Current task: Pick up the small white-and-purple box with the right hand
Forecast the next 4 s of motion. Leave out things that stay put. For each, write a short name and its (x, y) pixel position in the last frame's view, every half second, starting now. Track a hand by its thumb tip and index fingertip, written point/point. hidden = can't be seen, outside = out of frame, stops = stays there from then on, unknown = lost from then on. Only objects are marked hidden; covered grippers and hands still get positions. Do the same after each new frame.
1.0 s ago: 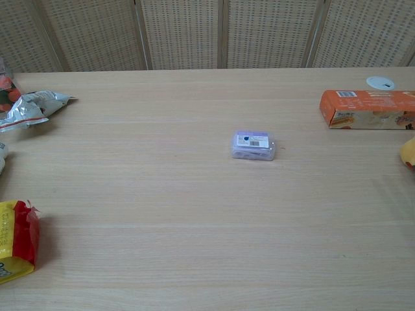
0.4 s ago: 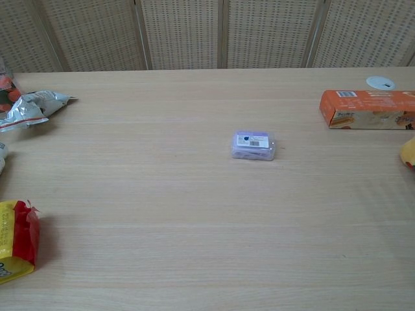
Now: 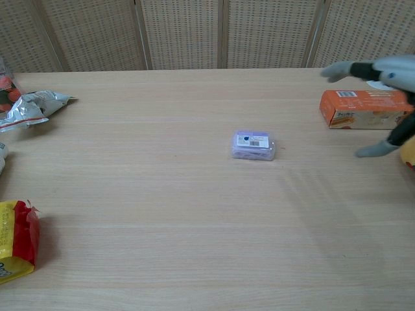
small white-and-purple box: (253, 145) (253, 145) (253, 145) (255, 148) (261, 153) (267, 148) (268, 132) (270, 57) (266, 20)
robot hand: (357, 154)/(321, 74) (272, 160)/(242, 97) (248, 162)/(224, 107) (245, 159)/(226, 109) (248, 160)/(232, 113) (252, 154)/(238, 112) (253, 138)/(239, 102) (252, 63)/(235, 23) (245, 27)/(227, 0)

